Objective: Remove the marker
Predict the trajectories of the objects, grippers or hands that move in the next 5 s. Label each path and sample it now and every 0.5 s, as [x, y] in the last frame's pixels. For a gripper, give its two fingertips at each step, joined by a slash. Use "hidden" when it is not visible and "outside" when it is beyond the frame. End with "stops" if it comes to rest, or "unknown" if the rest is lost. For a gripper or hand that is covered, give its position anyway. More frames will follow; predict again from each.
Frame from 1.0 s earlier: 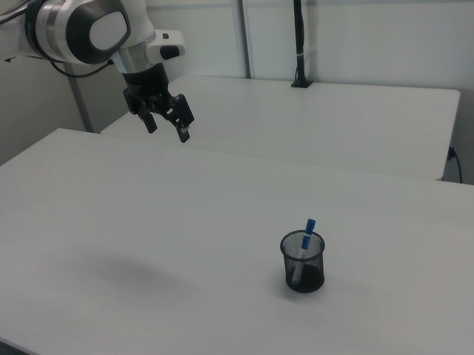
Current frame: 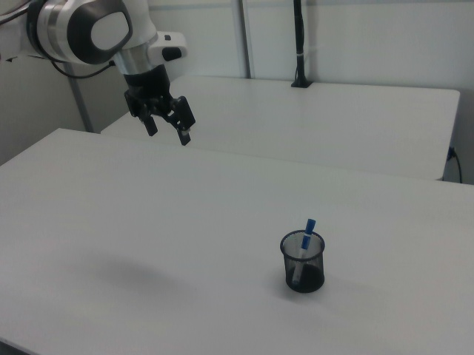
blue and white marker: [303, 252] [303, 252] [303, 252] [303, 252] [303, 252] [303, 252] [282, 225] [259, 197] [240, 190] [225, 218] [211, 245]
gripper: [186, 142]/[156, 134] [203, 154]/[166, 151] [261, 175]/[224, 174] [306, 198]/[270, 196] [326, 220]/[293, 216] [322, 227]/[309, 226] [320, 223]/[314, 222] [306, 175]/[300, 173] [236, 163]/[230, 161] [228, 212]/[222, 211] [228, 226]/[222, 225]

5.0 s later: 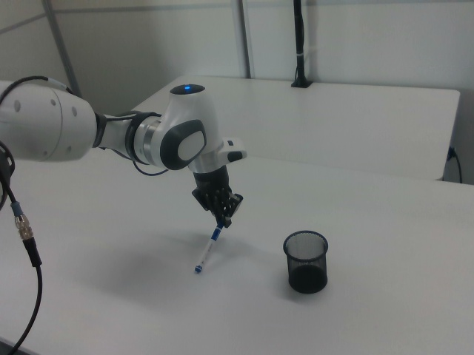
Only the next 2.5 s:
gripper: [228, 226]/[223, 225] [232, 231]/[225, 229] [241, 231]/[215, 223] [232, 197]/[204, 189] [196, 161]/[167, 152] [170, 156]/[141, 147]

